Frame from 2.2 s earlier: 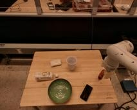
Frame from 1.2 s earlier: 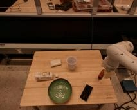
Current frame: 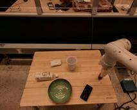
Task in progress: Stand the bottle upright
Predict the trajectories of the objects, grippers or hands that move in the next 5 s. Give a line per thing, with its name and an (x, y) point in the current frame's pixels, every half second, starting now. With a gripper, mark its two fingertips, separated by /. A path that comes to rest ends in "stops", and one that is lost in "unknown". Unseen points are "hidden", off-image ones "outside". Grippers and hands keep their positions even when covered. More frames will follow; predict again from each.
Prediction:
robot's right gripper: (101, 75)/(98, 63) (85, 68)/(82, 56) (75, 65)/(72, 53) (75, 65)/(73, 53) (70, 65)/(69, 53) (67, 70)/(65, 58) (62, 76)/(59, 65) (60, 73)/(58, 63) (60, 73)/(58, 63) (58, 77)/(57, 66) (57, 78)/(55, 68)

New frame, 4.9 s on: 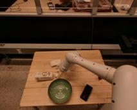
white labelled bottle: (45, 76) (45, 76) (45, 76) (45, 76) (45, 75) (46, 74) (46, 73) (48, 73) (51, 70) (55, 67) (56, 68)
robot's right gripper: (57, 77)/(55, 67) (57, 78)/(55, 69) (57, 79)/(55, 69) (56, 77)/(55, 71) (56, 76)/(55, 71) (56, 72)/(55, 66) (56, 70)/(55, 64) (55, 69)/(52, 63) (56, 65)/(52, 60) (57, 63)/(54, 58) (57, 64)/(53, 58)

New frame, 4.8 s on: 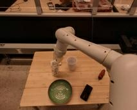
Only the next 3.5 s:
white labelled bottle: (55, 68) (56, 68) (57, 69) (58, 70) (58, 70) (56, 68) (56, 68) (57, 69)
robot's right gripper: (57, 63)/(53, 58) (58, 64)/(54, 59) (59, 64)/(55, 59) (59, 65)/(55, 60) (61, 66)/(55, 59) (62, 67)/(53, 57) (62, 66)/(54, 56) (66, 65)/(60, 53)

